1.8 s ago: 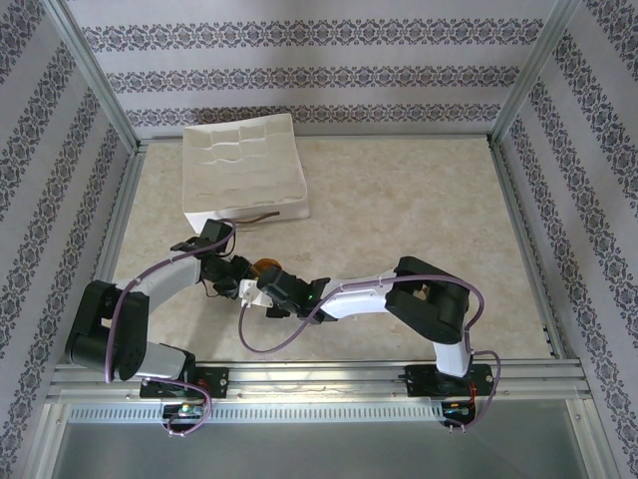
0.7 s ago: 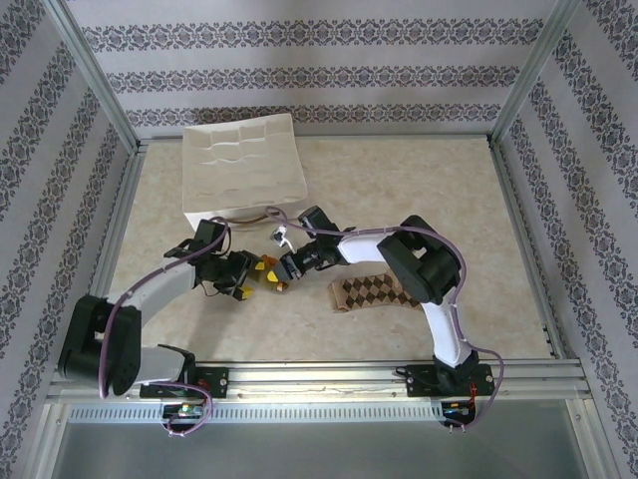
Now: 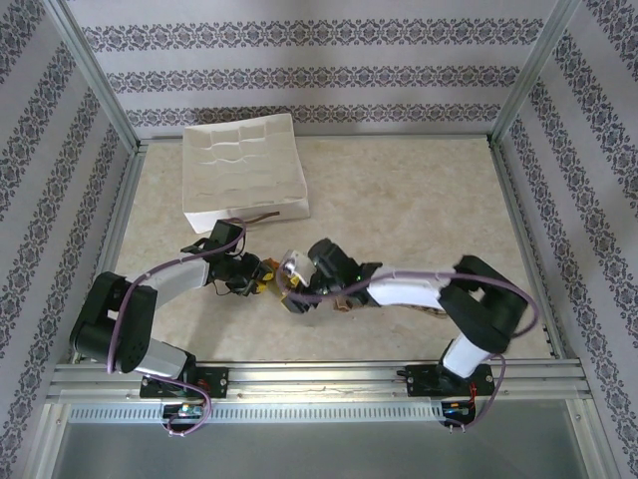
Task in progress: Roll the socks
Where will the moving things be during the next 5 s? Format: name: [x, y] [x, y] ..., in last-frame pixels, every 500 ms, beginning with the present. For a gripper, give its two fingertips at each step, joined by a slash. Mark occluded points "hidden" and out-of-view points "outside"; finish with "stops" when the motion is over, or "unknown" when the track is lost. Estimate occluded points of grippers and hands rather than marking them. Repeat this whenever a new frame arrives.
olive and orange socks: [273, 275] [267, 274] [267, 274] [272, 274] [276, 275] [276, 275] [281, 267] [285, 256] [288, 235] [292, 214] [295, 197]
robot's left gripper: [267, 285]/[270, 280] [264, 287]/[268, 282] [252, 289]/[263, 270] [261, 282]/[270, 262] [263, 282]/[272, 263] [265, 281]/[274, 263] [272, 275]/[275, 268] [279, 247]/[281, 243] [276, 172]/[280, 169] [285, 180]/[290, 178] [291, 187]/[296, 187]
robot's right gripper: [283, 298]/[293, 282] [272, 298]/[275, 278] [272, 284]/[272, 284] [275, 277]/[275, 277] [278, 275]/[279, 275] [281, 274]/[281, 274] [283, 275]/[283, 275] [299, 252]/[310, 248] [344, 206]/[370, 191] [359, 215]/[386, 200] [360, 220]/[386, 206]

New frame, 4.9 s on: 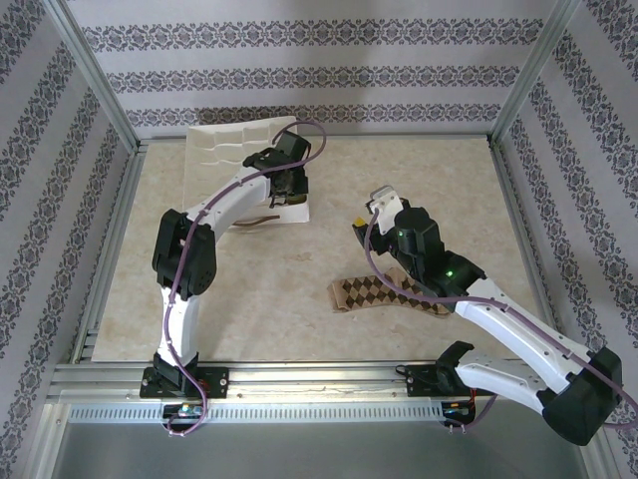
brown argyle socks: [390, 292] [390, 292] [390, 292] [390, 292] [390, 292] [390, 292] [372, 278] [345, 257] stops
robot's left gripper: [290, 187]/[296, 187] [288, 201]/[295, 201] [281, 196]/[304, 190] [291, 201]/[296, 199] [282, 202]/[297, 197] [359, 273]/[367, 273] [335, 289]/[342, 288] [334, 284]/[344, 279] [294, 255]/[303, 247] [272, 270]/[280, 261] [272, 270]/[280, 261]
robot's right gripper: [360, 219]/[386, 205] [359, 222]/[384, 208] [360, 223]/[387, 209] [365, 224]/[389, 212] [379, 227]/[403, 220] [412, 272]/[432, 281] [378, 255]/[395, 265] [334, 218]/[349, 224] [318, 260]/[334, 247] [339, 309]/[340, 283] [342, 311]/[341, 293]

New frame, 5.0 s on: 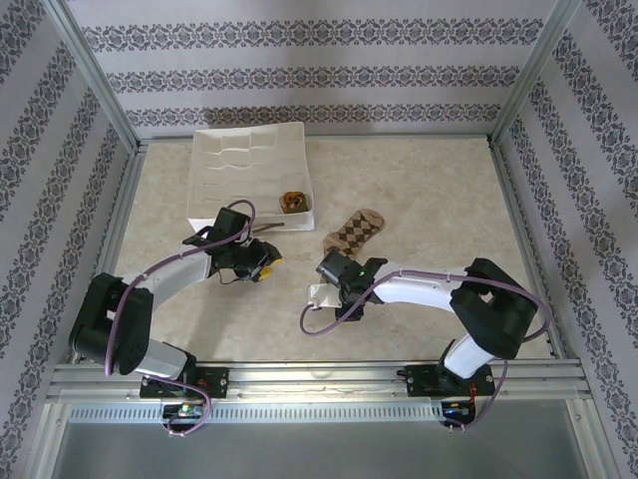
brown argyle socks: [344, 254] [335, 262] [327, 267] [327, 264] [328, 263] [329, 262] [328, 262] [318, 262] [308, 262] [304, 265] [302, 268]
robot's left gripper: [272, 270]/[280, 261] [270, 272]/[277, 263] [270, 278]/[277, 271] [290, 288]/[296, 283] [301, 286]/[305, 282] [303, 287]/[305, 284] [302, 286]/[304, 284] [289, 285]/[293, 282] [263, 288]/[274, 274] [270, 302]/[280, 288] [278, 306]/[286, 294]
robot's right gripper: [342, 312]/[341, 293] [317, 298]/[317, 298] [311, 302]/[311, 302] [314, 300]/[314, 300] [313, 297]/[313, 297] [316, 300]/[324, 287] [309, 307]/[312, 289] [299, 291]/[299, 291] [291, 301]/[291, 301] stops

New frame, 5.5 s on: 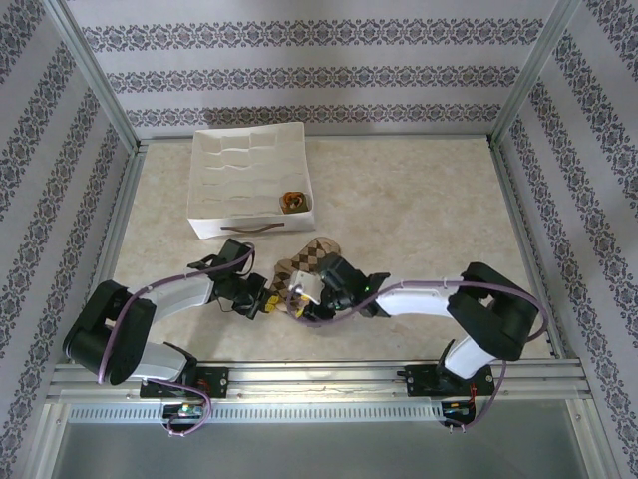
brown argyle socks: [300, 271] [295, 270] [292, 267] [289, 261] [288, 261] [289, 261] [290, 261] [289, 260] [287, 261] [285, 264] [282, 269]
robot's left gripper: [275, 305]/[275, 305] [269, 306]/[269, 306] [268, 303]/[268, 302] [258, 303]/[265, 282] [261, 298]/[268, 282] [266, 296]/[270, 287] [268, 292]/[269, 290] [268, 292]/[269, 290] [252, 297]/[263, 278] [257, 297]/[265, 279] [263, 294]/[267, 286]
robot's right gripper: [298, 316]/[303, 300] [287, 319]/[287, 300] [281, 302]/[281, 302] [279, 299]/[279, 299] [280, 295]/[280, 295] [280, 294]/[280, 294] [291, 309]/[294, 293] [282, 300]/[281, 287] [279, 291]/[279, 291] [273, 290]/[273, 290] [273, 293]/[273, 293]

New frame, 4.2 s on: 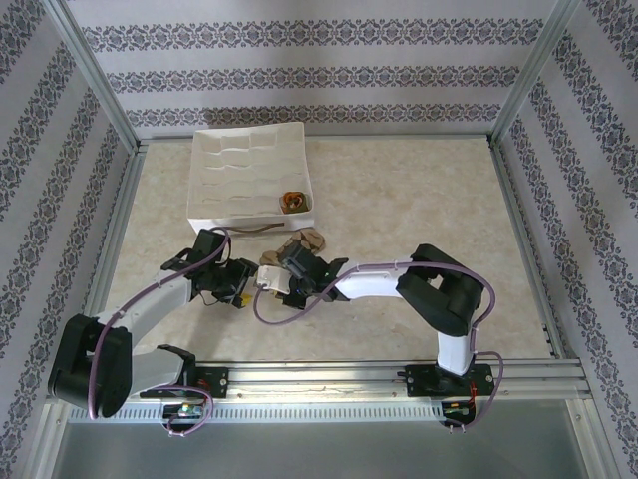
brown argyle socks: [286, 261] [284, 266] [282, 271] [279, 272] [277, 269] [275, 263] [275, 262] [277, 266] stops
robot's left gripper: [251, 296]/[260, 277] [260, 296]/[267, 278] [265, 291]/[265, 291] [259, 304]/[260, 303] [259, 300]/[259, 299] [245, 301]/[255, 278] [250, 301]/[257, 283] [258, 291]/[259, 289] [256, 299]/[257, 298] [255, 298]/[256, 297] [245, 298]/[256, 275]
robot's right gripper: [278, 292]/[278, 292] [273, 288]/[273, 288] [274, 294]/[275, 293] [278, 320]/[278, 300] [265, 300]/[265, 300] [269, 298]/[269, 298] [267, 292]/[267, 292] [268, 292]/[268, 292] [278, 317]/[281, 293] [263, 300]/[263, 297] [269, 293]/[269, 293]

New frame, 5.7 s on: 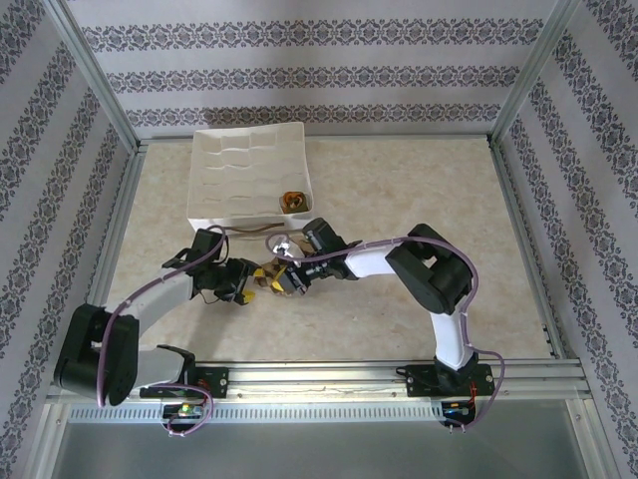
brown argyle socks: [282, 265] [287, 269] [289, 270] [290, 270] [291, 268] [292, 267] [294, 267] [298, 268] [301, 268] [298, 273] [296, 273]
robot's left gripper: [254, 292]/[261, 275] [267, 288]/[271, 280] [265, 292]/[266, 292] [265, 292]/[265, 292] [260, 294]/[265, 283] [256, 293]/[265, 273] [273, 284]/[281, 268] [283, 281]/[290, 269] [282, 283]/[283, 282] [277, 292]/[278, 291] [274, 290]/[277, 286]
robot's right gripper: [277, 284]/[277, 284] [280, 284]/[280, 284] [282, 303]/[287, 288] [275, 303]/[276, 287] [278, 289]/[278, 289] [286, 285]/[286, 285] [293, 279]/[293, 279] [297, 276]/[297, 276] [298, 283]/[302, 278] [286, 312]/[290, 292] [284, 292]/[284, 292]

